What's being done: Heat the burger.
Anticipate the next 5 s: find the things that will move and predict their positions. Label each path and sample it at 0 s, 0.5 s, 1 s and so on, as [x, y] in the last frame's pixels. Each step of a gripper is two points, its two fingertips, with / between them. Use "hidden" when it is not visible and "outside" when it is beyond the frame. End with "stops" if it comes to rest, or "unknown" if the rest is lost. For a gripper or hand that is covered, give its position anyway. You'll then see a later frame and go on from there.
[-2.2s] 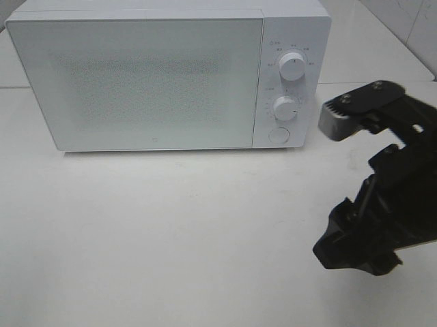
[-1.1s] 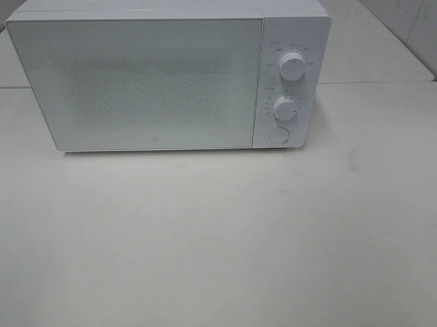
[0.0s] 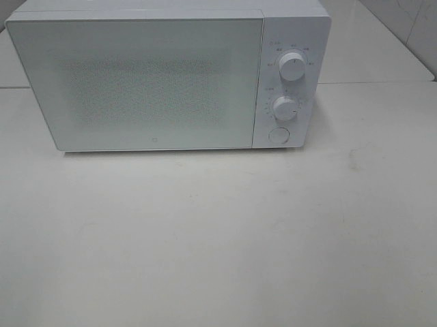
black robot gripper: outside outside outside outside [380, 92]/[383, 82] [344, 108]/[348, 99] [336, 126]/[340, 118] [303, 149]/[309, 143] [286, 149]/[291, 145] [284, 153]/[289, 155] [297, 154]/[300, 161]

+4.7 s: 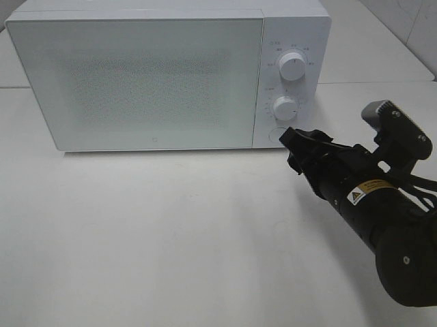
white microwave door: [143, 84] [143, 84] [143, 84] [143, 84] [143, 84] [143, 84] [143, 84] [141, 89] [128, 114] [110, 132] [98, 144]
black robot gripper: [288, 156]/[292, 162] [302, 153]/[305, 160] [307, 150]/[309, 156] [291, 147]/[293, 153] [283, 139]/[284, 145] [277, 132]/[278, 138] [276, 132]/[277, 138] [276, 131]/[276, 137] [275, 131]/[276, 137] stops

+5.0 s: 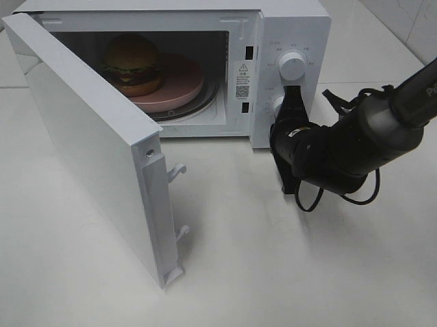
black robot gripper: [275, 127]/[276, 134] [266, 129]/[268, 134] [261, 150]/[270, 149] [274, 160]/[287, 149] [290, 160]/[307, 141] [293, 170]/[312, 141] [286, 167]/[291, 125] [262, 153]/[264, 110] [238, 136]/[240, 98] [216, 131]/[220, 92] [192, 130]/[195, 90]

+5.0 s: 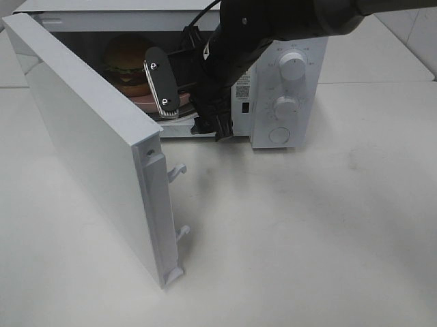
pink plate: [152, 82] [152, 82] [152, 82] [153, 82] [156, 83] [163, 84] [164, 85] [164, 90] [159, 96] [164, 101] [170, 106]
burger: [132, 65] [132, 65] [132, 65] [133, 65] [136, 66] [145, 67] [146, 69] [144, 75] [137, 81] [144, 86] [149, 90]
black robot gripper: [192, 130]/[195, 90] [182, 132]/[184, 90] [177, 129]/[180, 89] [173, 117]/[177, 88] [176, 110]/[178, 91] [178, 106]/[179, 98] [180, 107]/[181, 99] [186, 112]/[188, 104] [191, 116]/[193, 107] [204, 119]/[206, 110] [215, 122]/[216, 113]

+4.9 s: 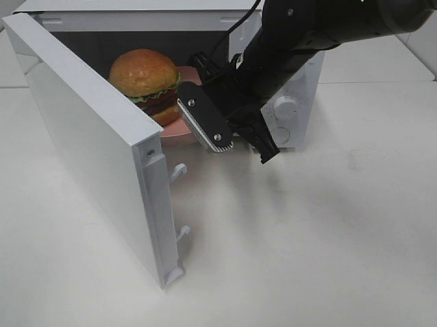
pink plate: [167, 104] [186, 111] [216, 124] [246, 137] [306, 146] [359, 151] [410, 155] [436, 164] [436, 191] [436, 221] [436, 228]
burger: [145, 89] [163, 94] [193, 103] [223, 111] [281, 113] [342, 121] [404, 129] hidden hidden hidden hidden
black robot gripper: [210, 121]/[212, 112] [232, 125]/[234, 117] [269, 140]/[270, 131] [306, 155]/[307, 145] [373, 170]/[374, 159] outside outside outside outside [418, 251]/[421, 238] [414, 249]/[410, 229]

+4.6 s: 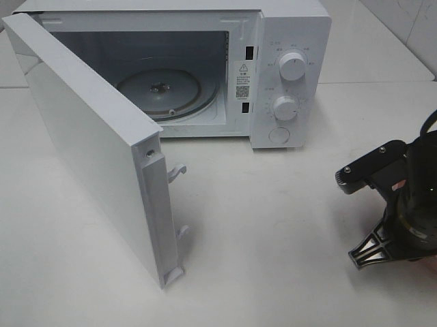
black robot gripper: [418, 251]/[421, 238] [412, 249]/[408, 227] [407, 247]/[395, 215] [401, 245]/[382, 203] [430, 258]/[422, 208] outside outside outside outside outside outside

